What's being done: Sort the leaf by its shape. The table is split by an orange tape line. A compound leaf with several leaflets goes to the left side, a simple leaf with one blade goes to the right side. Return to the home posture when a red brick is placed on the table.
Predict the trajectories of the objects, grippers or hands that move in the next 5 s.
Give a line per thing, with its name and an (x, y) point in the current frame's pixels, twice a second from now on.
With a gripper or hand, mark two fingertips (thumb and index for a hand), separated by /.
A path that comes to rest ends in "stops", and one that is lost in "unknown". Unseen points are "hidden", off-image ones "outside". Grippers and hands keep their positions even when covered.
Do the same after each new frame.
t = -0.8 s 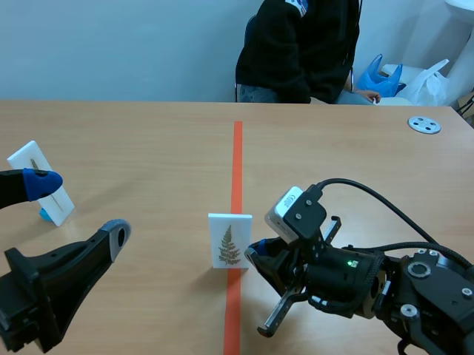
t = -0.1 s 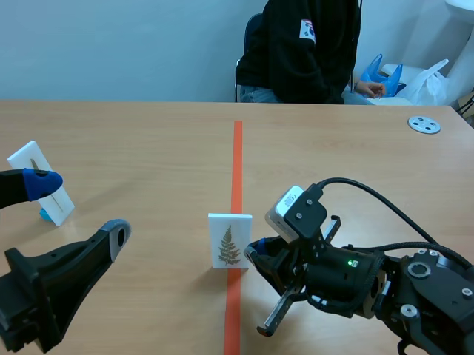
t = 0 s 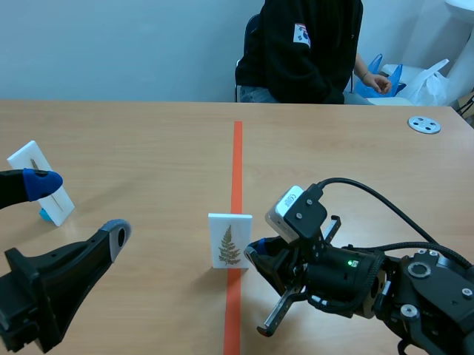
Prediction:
human hand: (380, 92)/(387, 90) outside outside outside outside outside outside outside outside (391, 78)/(404, 79) (383, 95)/(396, 94)
robot's right gripper: (249, 251)/(249, 251) (265, 239)/(265, 239) (350, 198)/(350, 198) outside outside (465, 180)/outside (400, 205)/(464, 176) (340, 233)/(390, 193) (286, 252)/(325, 210) (216, 266)/(254, 221) (205, 268)/(237, 230)

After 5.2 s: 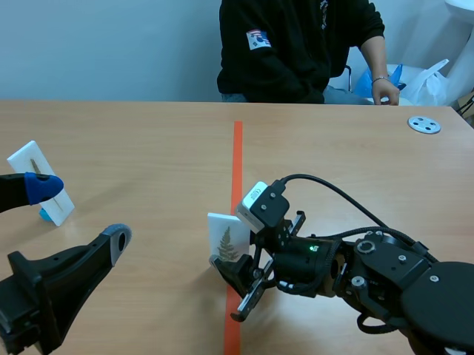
white fern leaf card: (229, 241) (269, 193) (310, 145) (388, 114) (444, 130) (443, 165) (434, 192) stops
robot's right gripper: (213, 258)/(231, 238) (224, 246)/(226, 243) (274, 155)/(277, 153) (406, 95)/(409, 94) (450, 137)/(453, 138) (434, 175)/(437, 175) (428, 187)/(444, 187) (410, 173)/(469, 174) (422, 158)/outside (369, 198)/(438, 167) (353, 228)/(420, 188)

